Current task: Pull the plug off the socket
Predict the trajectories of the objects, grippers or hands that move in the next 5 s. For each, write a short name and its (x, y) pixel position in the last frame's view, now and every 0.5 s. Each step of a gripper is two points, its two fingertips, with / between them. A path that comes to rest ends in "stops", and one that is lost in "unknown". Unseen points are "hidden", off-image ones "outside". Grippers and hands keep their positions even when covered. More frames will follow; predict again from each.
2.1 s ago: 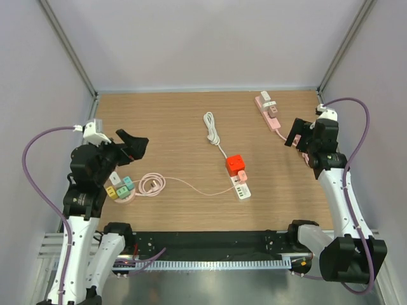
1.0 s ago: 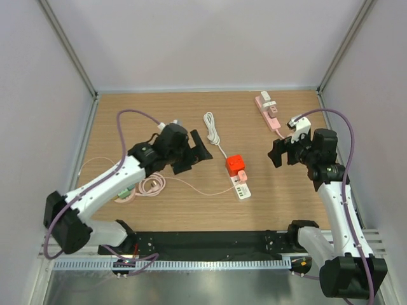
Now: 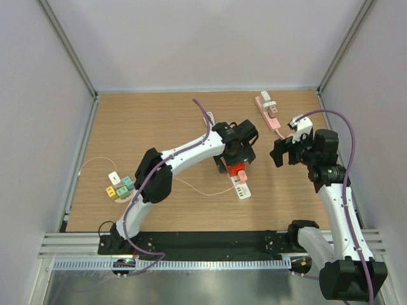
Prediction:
red cube adapter: (235, 165) (234, 165) (232, 162) (231, 149) (233, 140) (236, 137) (238, 136) (237, 136) (236, 135) stops
pink charger with thin cable: (242, 176) (240, 176) (236, 173) (237, 161) (239, 151) (243, 149) (245, 147) stops
white power strip: (239, 183) (237, 183) (235, 180) (239, 165) (244, 154) (248, 150) (250, 148) (250, 148) (250, 147) (249, 144) (251, 142)
robot's left gripper: (228, 172)/(249, 163) (229, 170)/(243, 166) (219, 168)/(233, 164) (225, 148)/(235, 139) (229, 145)/(239, 136) (232, 144)/(241, 135) (233, 143)/(242, 134) (233, 143)/(242, 135) (230, 143)/(240, 135) (227, 142)/(238, 133) (225, 143)/(236, 135)
robot's right gripper: (271, 153)/(291, 144) (271, 153)/(291, 144) (259, 160)/(275, 151) (242, 168)/(250, 162) (242, 163)/(254, 159) (248, 161)/(253, 160) (250, 159)/(255, 158) (250, 158)/(256, 157) (250, 158)/(255, 156) (250, 155)/(256, 153) (252, 154)/(258, 152)

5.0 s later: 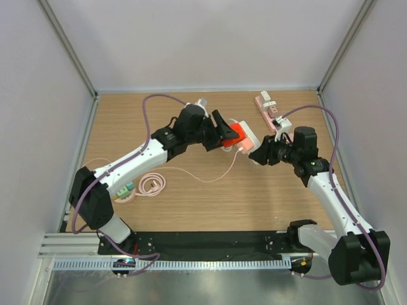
red cube adapter: (233, 135) (198, 134) (160, 130) (136, 118) (130, 120) (128, 124) stops
pink charger with thin cable: (245, 146) (268, 141) (260, 144) (257, 146) (257, 147) (255, 148) (252, 149) (248, 150) (250, 148) (253, 144) (255, 141)
white power strip: (251, 142) (273, 142) (267, 144) (263, 146) (262, 146) (260, 147) (257, 148) (253, 149) (255, 147) (259, 143) (262, 139)
robot's left gripper: (225, 143)/(236, 136) (198, 141)/(210, 133) (154, 138)/(162, 128) (135, 125)/(140, 114) (130, 128)/(136, 115) (117, 123)/(127, 106) (189, 140)/(203, 132) (226, 152)/(236, 139) (246, 151)/(251, 139) (251, 145)/(253, 139) (253, 142)/(254, 136)
robot's right gripper: (252, 154)/(258, 152) (276, 150)/(283, 151) (267, 155)/(274, 154) (265, 155)/(272, 154) (264, 156)/(271, 155) (264, 156)/(271, 155) (261, 158)/(267, 156) (256, 158)/(262, 156) (257, 157)/(264, 154) (261, 153)/(267, 151) (265, 149)/(273, 147)

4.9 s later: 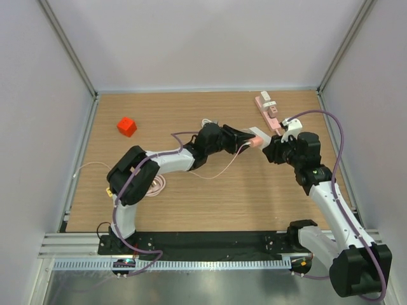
pink charger with thin cable: (256, 142) (252, 139) (233, 136) (188, 129) (146, 123) (138, 126) (139, 128) (141, 130) stops
white power strip: (262, 139) (265, 137) (271, 138) (263, 143) (256, 149) (256, 149) (256, 149) (256, 149) (255, 147) (241, 125) (211, 92)
robot's left gripper: (253, 142)/(255, 136) (253, 139)/(253, 133) (245, 128)/(246, 122) (189, 126)/(193, 122) (145, 121)/(150, 120) (136, 124)/(142, 125) (130, 126)/(143, 127) (133, 114)/(146, 111) (143, 139)/(144, 138) (142, 154)/(150, 144) (134, 148)/(146, 137)
robot's right gripper: (265, 149)/(273, 147) (264, 146)/(271, 144) (277, 146)/(286, 145) (262, 155)/(269, 152) (260, 157)/(267, 153) (260, 156)/(266, 153) (260, 156)/(266, 153) (260, 156)/(266, 153) (259, 157)/(266, 153) (244, 129)/(250, 125) (213, 96)/(218, 95)

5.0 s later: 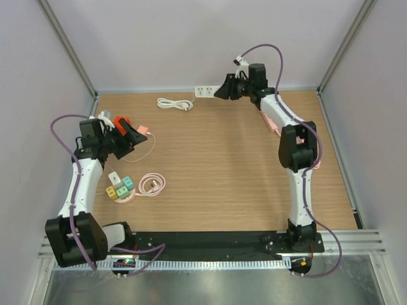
white power strip: (211, 91) (216, 98) (219, 101) (224, 102) stops
pink power strip: (268, 114) (268, 114) (268, 114) (268, 114) (268, 114) (268, 114) (268, 114) (266, 120) (260, 143) (251, 172) (246, 189)
white block charger: hidden (265, 97) (265, 97) hidden (265, 97) (265, 97) (265, 97) (261, 105) (247, 132) (233, 166) (227, 187)
flat white plug adapter: hidden (269, 105) (269, 105) (269, 105) (269, 105) (269, 105) (269, 105) (266, 111) (256, 134) (244, 165) (238, 184)
robot's left gripper: (134, 148)/(146, 138) (133, 149)/(146, 138) (132, 148)/(146, 138) (129, 147)/(144, 136) (130, 147)/(145, 136) (132, 147)/(146, 136) (133, 146)/(147, 136) (141, 144)/(152, 134) (169, 149)/(179, 142) (192, 153)/(204, 158) (212, 167)/(216, 186)
robot's right gripper: (214, 96)/(219, 95) (214, 104)/(219, 105) (216, 105)/(228, 109) (226, 98)/(242, 94) (268, 105)/(287, 100) (266, 127)/(284, 123) (267, 127)/(282, 124) (270, 130)/(279, 127) (265, 151)/(271, 145) (263, 176)/(264, 167) (260, 189)/(257, 178)

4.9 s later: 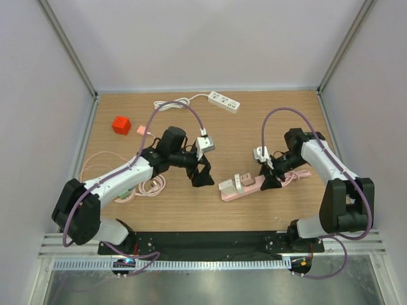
pink power strip: (246, 189) (245, 189) (244, 189) (244, 188) (237, 182) (232, 177) (238, 172) (241, 168) (244, 161) (259, 156) (264, 156)
white block charger: (227, 187) (226, 187) (225, 187) (226, 185) (220, 184) (216, 182) (224, 178) (229, 175) (232, 170) (223, 166) (180, 149)
flat white plug adapter: (238, 184) (237, 184) (236, 184) (236, 183) (229, 179) (225, 174) (231, 168) (235, 164) (237, 159) (251, 155) (256, 156)
robot's left gripper: (208, 164)/(214, 182) (223, 180)/(224, 200) (224, 179)/(227, 194) (229, 187)/(230, 193) (221, 184)/(224, 189) (218, 183)/(223, 186) (227, 178)/(233, 180) (232, 175)/(237, 176) (234, 170)/(239, 171) (224, 166)/(229, 169) (181, 145)/(187, 145)
robot's right gripper: (260, 188)/(258, 178) (258, 189)/(255, 179) (257, 189)/(254, 178) (256, 188)/(254, 177) (249, 166)/(257, 149) (243, 156)/(253, 157) (241, 154)/(251, 164) (236, 151)/(242, 157) (243, 146)/(248, 148) (256, 139)/(261, 140) (264, 140)/(268, 142)

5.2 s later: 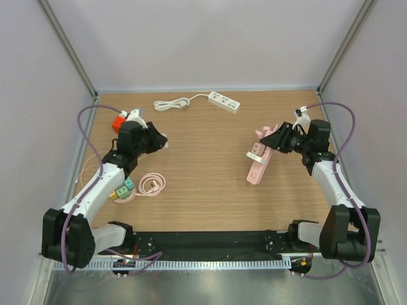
white block charger: (161, 141) (142, 142) (134, 144) hidden hidden (134, 144) stops
robot's left gripper: (161, 141)/(166, 139) (136, 147)/(140, 143) (132, 144)/(136, 138) (119, 138)/(131, 124) (155, 132)/(170, 127) (209, 158)/(221, 153) (240, 164)/(252, 153) (250, 171)/(263, 159) (249, 170)/(258, 162) (256, 165)/(260, 158) (261, 163)/(264, 157)

